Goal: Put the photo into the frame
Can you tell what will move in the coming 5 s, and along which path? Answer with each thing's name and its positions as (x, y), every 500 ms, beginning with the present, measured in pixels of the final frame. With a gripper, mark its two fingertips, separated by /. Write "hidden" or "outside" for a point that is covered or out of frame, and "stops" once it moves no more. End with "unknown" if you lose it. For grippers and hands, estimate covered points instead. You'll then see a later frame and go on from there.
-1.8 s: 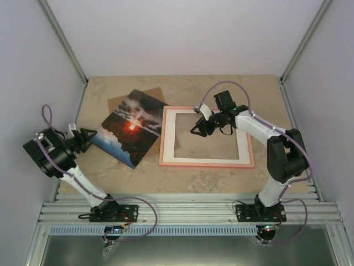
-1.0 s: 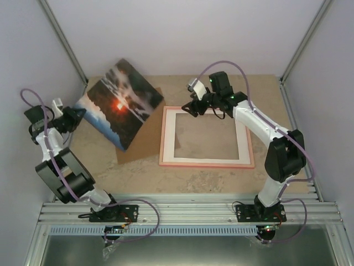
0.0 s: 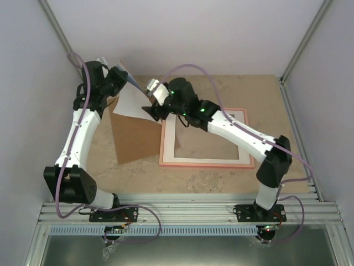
sunset landscape photo: (132, 98) (133, 97) (142, 102) (166, 114) (185, 134) (199, 132) (202, 134) (203, 134) stops
robot's left gripper: (127, 73)/(127, 73) (129, 72)/(129, 72) (125, 77)/(133, 69) (114, 77)/(133, 69) (121, 92)/(140, 89) (126, 99)/(144, 95) (126, 100)/(145, 97) (127, 101)/(145, 97) (128, 102)/(146, 99) stops
robot's right gripper: (143, 108)/(154, 90) (143, 96)/(147, 91) (153, 90)/(153, 90) (196, 104)/(196, 104) (221, 125)/(221, 125) (235, 125)/(235, 125) (238, 128)/(238, 128) (241, 128)/(241, 128) stops

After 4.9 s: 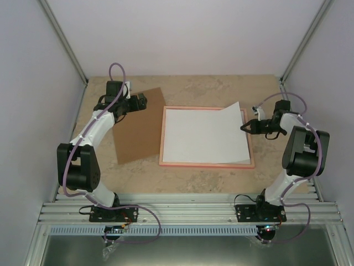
sunset landscape photo: (206, 135) (206, 136) (206, 136) (206, 136) (206, 136) (206, 136) (208, 136) (219, 135) (227, 132) (223, 133) (222, 132)
pink picture frame: (206, 136) (206, 136) (206, 136) (206, 136) (206, 136) (206, 136) (208, 136) (220, 135) (227, 133) (223, 133) (222, 132)
brown backing board: (141, 125) (141, 125) (141, 125) (141, 125) (141, 125) (141, 125) (142, 125) (148, 125) (154, 124) (151, 124) (147, 124)
robot's left gripper: (129, 103)/(147, 100) (129, 104)/(147, 100) (129, 104)/(147, 100) (128, 104)/(146, 101) (133, 124)/(148, 122) (129, 129)/(141, 126) (155, 139)/(163, 136) (178, 133)/(185, 131) (161, 130)/(171, 129) (144, 131)/(153, 130) (142, 130)/(151, 131)
robot's right gripper: (242, 128)/(242, 128) (241, 130)/(242, 130) (241, 130)/(245, 130) (242, 128)/(252, 127) (229, 131)/(238, 128) (199, 137)/(205, 129) (198, 134)/(204, 125) (212, 123)/(220, 116) (201, 122)/(208, 114) (173, 147)/(175, 132) (172, 163)/(169, 149)

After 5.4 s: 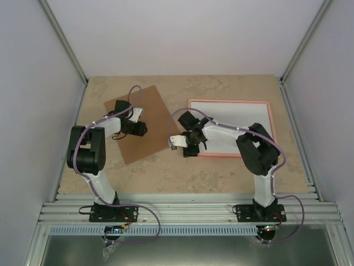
brown backing board: (143, 124) (140, 125) (139, 126) (139, 126) (141, 115) (145, 111) (149, 111) (150, 109) (148, 106) (148, 100) (175, 82)
robot's left gripper: (137, 130)/(146, 131) (134, 132)/(145, 134) (108, 134)/(121, 129) (108, 139)/(118, 131) (112, 124)/(118, 118) (137, 107)/(142, 100) (134, 102)/(138, 100) (130, 105)/(130, 105) (129, 102)/(129, 101) (125, 103)/(127, 92) (102, 74)/(112, 64)
robot's right gripper: (185, 157)/(183, 144) (178, 138)/(182, 128) (175, 128)/(181, 126) (169, 127)/(174, 126) (169, 126)/(173, 126) (165, 132)/(169, 131) (166, 125)/(171, 123) (174, 125)/(180, 109) (159, 136)/(162, 118) (162, 110)/(162, 109) (202, 79)/(202, 79)

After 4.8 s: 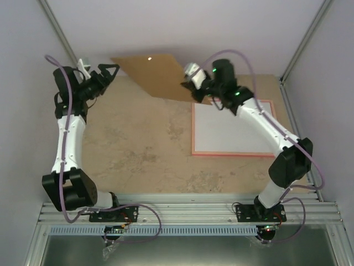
sunset landscape photo: (236, 127) (236, 127) (236, 127) (236, 127) (236, 127) (235, 127) (234, 127) (226, 127) (212, 128) (198, 129) (191, 130)
pink picture frame: (236, 127) (236, 127) (236, 127) (236, 127) (236, 127) (235, 127) (234, 127) (226, 128) (212, 129) (198, 130) (191, 130)
brown backing board: (161, 78) (206, 90) (246, 99) (260, 98) (259, 100) (257, 101) (256, 101) (246, 103) (227, 106) (209, 110) (200, 115)
robot's left gripper: (110, 77)/(118, 66) (121, 93)/(132, 86) (158, 108)/(169, 105) (184, 120)/(196, 121) (177, 118)/(187, 120) (171, 122)/(183, 124) (185, 118)/(197, 122) (172, 118)/(183, 120) (142, 123)/(154, 126) (150, 103)/(161, 106) (158, 117)/(160, 116)
robot's right gripper: (182, 84)/(183, 83) (243, 94)/(243, 94) (276, 103)/(276, 103) (286, 103)/(287, 103) (282, 107)/(283, 107) (277, 109)/(277, 109) (280, 106)/(280, 106) (278, 105)/(278, 105) (253, 113)/(254, 114) (235, 110)/(235, 110) (233, 113)/(233, 114)

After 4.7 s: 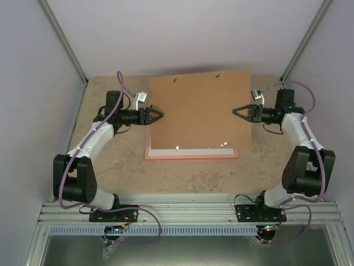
brown backing board: (200, 111) (199, 118) (199, 125) (198, 127) (195, 125) (192, 127) (188, 129) stops
robot's left gripper: (157, 115)/(163, 115) (158, 120)/(161, 119) (142, 119)/(153, 116) (137, 123)/(149, 120) (136, 126)/(148, 123) (137, 127)/(148, 125) (143, 131)/(149, 129) (143, 132)/(151, 129) (141, 132)/(150, 128) (136, 128)/(146, 124) (136, 129)/(145, 125)
robot's right gripper: (233, 111)/(233, 111) (232, 115)/(232, 116) (228, 124)/(228, 124) (226, 124)/(226, 125) (222, 121)/(222, 122) (218, 123)/(218, 124) (214, 125)/(214, 125) (211, 122)/(215, 127) (213, 118)/(223, 122) (222, 119)/(229, 120) (216, 127)/(221, 127)

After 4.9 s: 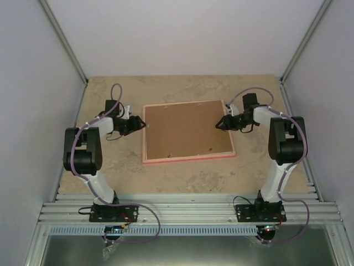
pink picture frame: (187, 131) (187, 131) (185, 132) (185, 132) (185, 132) (185, 132) (187, 136) (190, 143) stops
brown backing board: (187, 130) (187, 130) (185, 131) (185, 131) (185, 131) (185, 131) (187, 135) (190, 143) stops
robot's left gripper: (136, 129)/(145, 125) (136, 129)/(145, 125) (140, 131)/(150, 127) (140, 129)/(151, 126) (126, 95)/(144, 99) (135, 114)/(147, 115) (138, 116)/(146, 116) (145, 130)/(150, 131) (144, 133)/(154, 135) (143, 136)/(153, 139) (145, 135)/(152, 138)
robot's right gripper: (216, 127)/(221, 127) (221, 121)/(228, 121) (218, 128)/(224, 128) (217, 123)/(223, 124) (220, 94)/(232, 81) (190, 120)/(192, 105) (189, 129)/(191, 118) (200, 146)/(200, 136) (186, 146)/(186, 140) (178, 155)/(178, 149) (182, 158)/(181, 151)

